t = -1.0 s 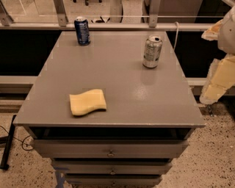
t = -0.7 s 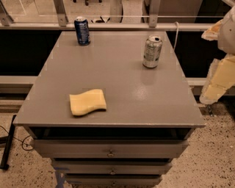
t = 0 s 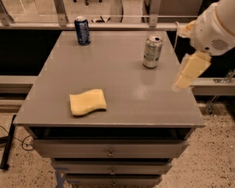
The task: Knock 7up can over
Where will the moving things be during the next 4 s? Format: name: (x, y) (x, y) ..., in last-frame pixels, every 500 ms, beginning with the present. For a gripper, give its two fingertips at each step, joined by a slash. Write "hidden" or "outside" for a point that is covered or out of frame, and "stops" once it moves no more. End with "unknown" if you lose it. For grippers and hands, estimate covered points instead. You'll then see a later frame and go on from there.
silver 7up can: (152, 52) (152, 52) (152, 52) (152, 52) (152, 52) (145, 54) (125, 60) (122, 62) (121, 62)
robot gripper: (176, 88)/(178, 33) (161, 76)/(170, 28) (155, 68)/(170, 25) (150, 67)/(164, 31) (145, 66)/(158, 37) (137, 67)/(150, 40) (125, 68)/(138, 40) (124, 70)/(134, 39) (130, 69)/(139, 36)

